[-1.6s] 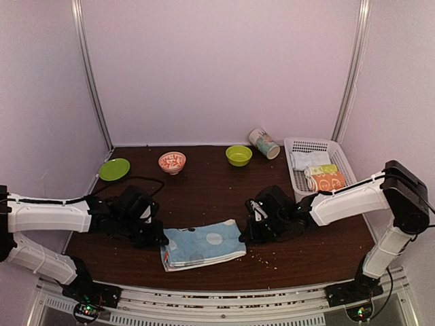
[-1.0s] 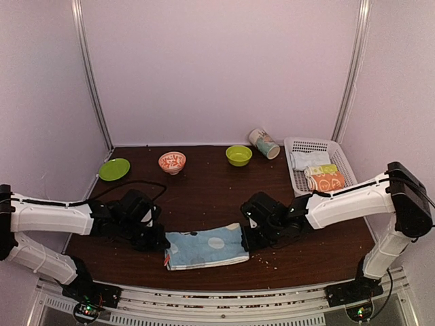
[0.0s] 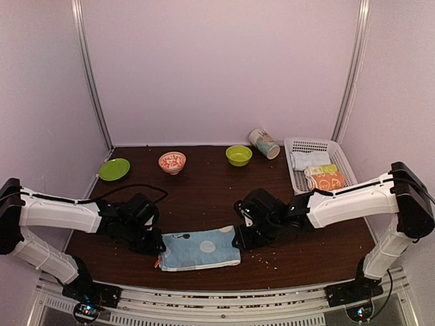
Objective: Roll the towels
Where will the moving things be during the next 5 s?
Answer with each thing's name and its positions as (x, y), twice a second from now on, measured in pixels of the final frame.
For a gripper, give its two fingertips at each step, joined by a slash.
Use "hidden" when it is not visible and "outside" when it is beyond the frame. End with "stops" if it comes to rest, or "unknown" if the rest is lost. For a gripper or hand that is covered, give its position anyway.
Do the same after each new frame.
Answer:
blue polka-dot towel: (200, 249) (199, 250) (200, 250) (202, 249) (203, 249) (204, 248) (204, 248) (208, 247) (230, 242) (229, 243) (225, 243)
robot's left gripper: (159, 249)/(165, 249) (163, 226)/(171, 225) (178, 250)/(178, 250) (180, 249)/(180, 249) (181, 248)/(181, 248) (181, 248)/(181, 248) (181, 248)/(181, 248) (182, 249)/(182, 249) (186, 242)/(191, 242) (192, 238)/(197, 238) (205, 233)/(209, 233)
robot's right gripper: (233, 245)/(239, 244) (229, 251)/(236, 249) (233, 263)/(237, 262) (229, 228)/(235, 228) (230, 227)/(234, 228) (240, 232)/(251, 234) (237, 240)/(245, 244) (240, 247)/(240, 247) (262, 231)/(263, 231) (253, 236)/(254, 236) (246, 236)/(247, 235)

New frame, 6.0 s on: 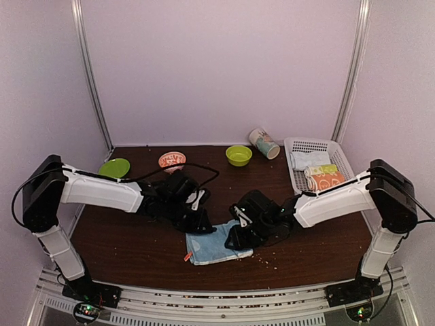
blue polka-dot towel: (217, 243) (217, 244) (217, 244) (217, 244) (217, 243) (216, 242) (225, 239) (232, 238) (233, 238) (230, 238) (226, 238)
robot's left gripper: (210, 231)/(212, 231) (228, 223)/(230, 223) (232, 227)/(232, 227) (232, 228)/(232, 228) (232, 228)/(232, 228) (231, 228)/(231, 228) (217, 230)/(222, 229) (211, 234)/(214, 234) stops
robot's right gripper: (226, 246)/(234, 245) (226, 245)/(234, 245) (227, 245)/(239, 243) (236, 256)/(240, 254) (241, 244)/(252, 243) (239, 241)/(244, 243) (249, 234)/(250, 234) (257, 232)/(258, 231) (249, 232)/(250, 231) (237, 236)/(239, 236) (225, 244)/(233, 242)

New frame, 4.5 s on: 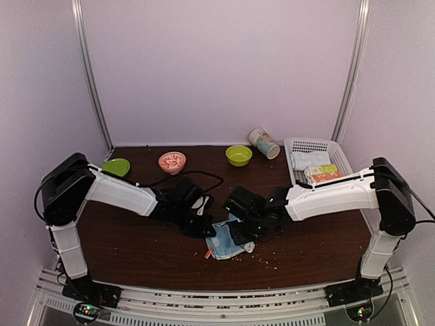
robot's left gripper: (215, 235)/(215, 235) (212, 235)/(214, 236) (213, 219)/(217, 219) (224, 225)/(226, 225) (227, 224)/(227, 224) (227, 225)/(227, 225) (226, 225)/(226, 225) (219, 227)/(222, 227) (206, 235)/(210, 234) (208, 227)/(212, 227) (223, 227)/(224, 227)
robot's right gripper: (236, 237)/(239, 236) (224, 244)/(233, 242) (219, 244)/(229, 243) (218, 244)/(230, 242) (232, 242)/(238, 240) (232, 251)/(245, 247) (237, 240)/(247, 244) (238, 237)/(240, 237) (243, 234)/(244, 233) (247, 234)/(248, 233) (246, 233)/(248, 232)

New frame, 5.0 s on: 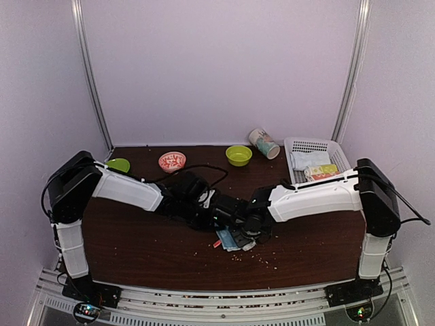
blue polka-dot towel: (233, 231) (230, 231) (230, 231) (228, 230) (225, 231) (223, 231) (223, 230) (224, 230) (221, 230) (217, 230) (214, 231)
robot's left gripper: (223, 228)/(224, 228) (226, 228)/(226, 228) (226, 228)/(226, 228) (226, 229)/(226, 229) (217, 231)/(223, 231) (207, 228)/(213, 228) (207, 237)/(207, 237) (213, 236)/(213, 236) (213, 237)/(213, 237) (196, 241)/(202, 241) (201, 213)/(206, 213)
robot's right gripper: (246, 233)/(247, 232) (238, 235)/(240, 234) (234, 235)/(241, 233) (227, 233)/(237, 231) (225, 234)/(233, 233) (225, 233)/(233, 231) (225, 232)/(233, 231) (220, 231)/(230, 229) (212, 232)/(221, 231) (208, 235)/(217, 235) (207, 235)/(216, 234)

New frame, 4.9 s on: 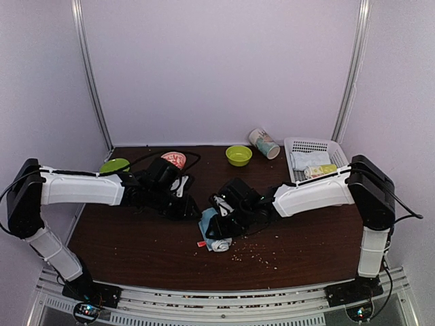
robot's left gripper: (196, 217)/(201, 216) (211, 215)/(215, 214) (214, 216)/(214, 216) (215, 217)/(215, 217) (214, 218)/(214, 218) (212, 219)/(212, 219) (211, 219)/(211, 219) (209, 221)/(209, 221) (207, 222)/(208, 222) (205, 223)/(205, 223) (204, 223)/(204, 223)
robot's right gripper: (207, 235)/(216, 234) (207, 235)/(216, 233) (211, 232)/(222, 230) (215, 240)/(220, 238) (211, 246)/(222, 240) (217, 219)/(232, 220) (205, 232)/(223, 233) (199, 236)/(218, 236) (209, 221)/(222, 223) (199, 243)/(200, 243) (200, 234)/(212, 233)

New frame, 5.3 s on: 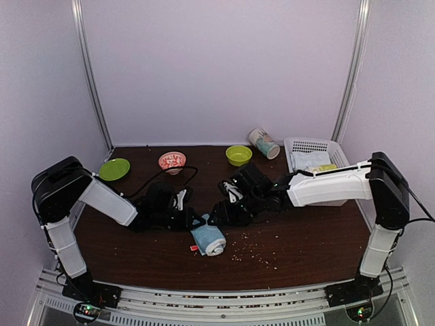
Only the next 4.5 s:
blue polka-dot towel: (208, 236) (207, 237) (206, 238) (202, 240) (210, 231) (267, 180) (319, 170) (329, 185) stops
robot's left gripper: (204, 224)/(204, 224) (204, 224)/(204, 224) (204, 224)/(204, 224) (204, 224)/(204, 224) (188, 213)/(200, 210) (167, 193)/(180, 190) (168, 206)/(181, 203) (169, 210)/(181, 207) (171, 213)/(183, 210) (174, 214)/(186, 211)
robot's right gripper: (208, 224)/(223, 225) (202, 236)/(218, 237) (198, 236)/(215, 239) (200, 243)/(203, 243) (210, 234)/(213, 235) (272, 159)/(275, 161) (322, 174)/(324, 176) (332, 182)/(334, 185) (330, 184)/(332, 186) (327, 183)/(330, 189)

